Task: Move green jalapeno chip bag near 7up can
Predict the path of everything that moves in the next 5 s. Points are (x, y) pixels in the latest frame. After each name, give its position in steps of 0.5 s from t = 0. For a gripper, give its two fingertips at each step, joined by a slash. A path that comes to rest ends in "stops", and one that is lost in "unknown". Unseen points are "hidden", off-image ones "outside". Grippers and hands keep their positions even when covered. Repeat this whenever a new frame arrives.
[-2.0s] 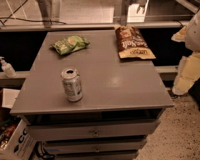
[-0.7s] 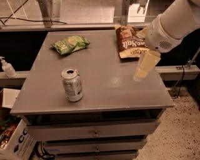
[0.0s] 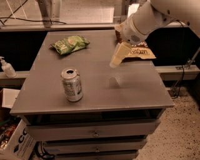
green jalapeno chip bag: (71, 45) (71, 45) (71, 45) (71, 45) (71, 45) (70, 44) (69, 43) (74, 42) (78, 43) (84, 46) (87, 50)
robot gripper: (112, 66)/(115, 28) (109, 65)/(113, 27) (100, 61)/(105, 26) (90, 57)/(98, 26) (80, 53)/(90, 27) (76, 52)/(85, 31) (73, 48)/(79, 36) (79, 41)/(82, 36) (85, 38)/(87, 36) (91, 40)/(93, 38) (96, 45)/(97, 42)

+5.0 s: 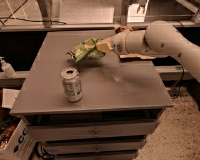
green jalapeno chip bag: (87, 50) (86, 56) (83, 62) (80, 67) (78, 70) (77, 72) (77, 72) (78, 74) stops
silver 7up can: (72, 85) (72, 85) (72, 85) (73, 88) (73, 89) (73, 89) (73, 89) (73, 90) (73, 92) stops
robot gripper: (96, 45)/(97, 42) (94, 52)/(96, 49) (91, 58)/(93, 56) (89, 64)/(91, 61) (86, 66)/(88, 64) (85, 68)/(87, 65) (85, 67)/(87, 64) (78, 73)/(96, 59) (78, 79)/(106, 53) (85, 78)/(112, 52) (92, 76)/(118, 52)

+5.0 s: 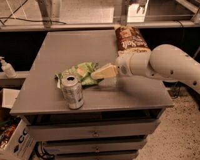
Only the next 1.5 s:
robot gripper: (92, 76)/(118, 52) (105, 76)/(131, 52) (119, 77)/(144, 52) (128, 77)/(152, 51)

